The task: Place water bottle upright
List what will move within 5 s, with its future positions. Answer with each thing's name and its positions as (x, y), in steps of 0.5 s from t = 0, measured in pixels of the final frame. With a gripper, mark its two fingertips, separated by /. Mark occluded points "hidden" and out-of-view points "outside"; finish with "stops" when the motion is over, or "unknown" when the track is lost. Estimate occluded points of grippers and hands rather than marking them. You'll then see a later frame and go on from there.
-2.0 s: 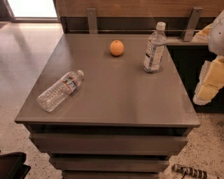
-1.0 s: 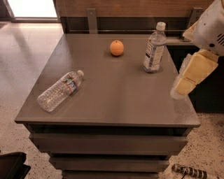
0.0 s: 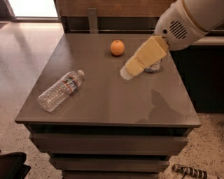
robot gripper with yellow fingers: (124, 76)/(154, 38) (104, 62)/(147, 40) (96, 56)/(149, 43) (92, 53)/(151, 44) (90, 51)/(151, 45) (68, 62)/(131, 53) (55, 71)/(117, 65) (47, 78)/(105, 74) (39, 84)/(94, 79) (47, 82)/(97, 81) (54, 81)/(99, 84)

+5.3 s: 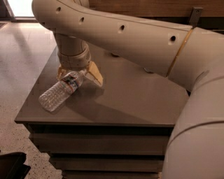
clear ribbed water bottle with red-trimmed label: (62, 91) (66, 92) (70, 93) (73, 92) (74, 88) (76, 79) (79, 70) (81, 63) (83, 56) (81, 52) (79, 48)
robot gripper with yellow fingers: (59, 80)/(101, 85) (64, 81)/(97, 85) (69, 82)/(92, 85) (72, 81)/(90, 84) (72, 78)/(90, 80) (72, 68)/(92, 70) (74, 59)/(94, 60) (75, 51)/(94, 51) (77, 43)/(93, 41) (73, 39)/(89, 37) (70, 35)/(85, 32)

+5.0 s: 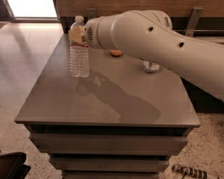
clear ribbed water bottle with red-trimmed label: (79, 48) (78, 43) (78, 41) (80, 37) (83, 35) (87, 40) (87, 44) (79, 50) (74, 55) (73, 59) (72, 59)
robot gripper with yellow fingers: (70, 35)/(85, 32) (69, 30)/(84, 26) (69, 28)/(83, 23) (70, 26)/(85, 20) (73, 27)/(88, 19) (76, 32)/(91, 22) (76, 37)/(92, 27) (68, 43)/(84, 33) (64, 50)/(79, 38) (62, 53)/(78, 42) (61, 54)/(77, 43)

